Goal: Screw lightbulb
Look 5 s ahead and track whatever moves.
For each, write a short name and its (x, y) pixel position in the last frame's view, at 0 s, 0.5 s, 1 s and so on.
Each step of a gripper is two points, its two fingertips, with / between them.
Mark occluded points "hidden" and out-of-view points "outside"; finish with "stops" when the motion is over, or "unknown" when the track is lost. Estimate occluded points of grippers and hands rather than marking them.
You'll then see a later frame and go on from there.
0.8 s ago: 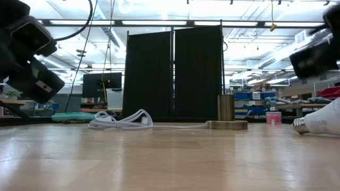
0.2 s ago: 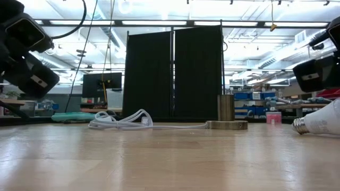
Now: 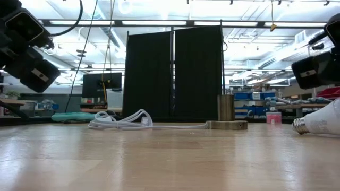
robot's left gripper: (31, 67)/(11, 53) (57, 62)/(44, 49) (76, 54)/(67, 42) (78, 49)/(69, 37) stops
robot's right gripper: outside/(319, 77) (300, 39)/(285, 48) (279, 38)/(270, 46) (266, 47)/(262, 53) stops

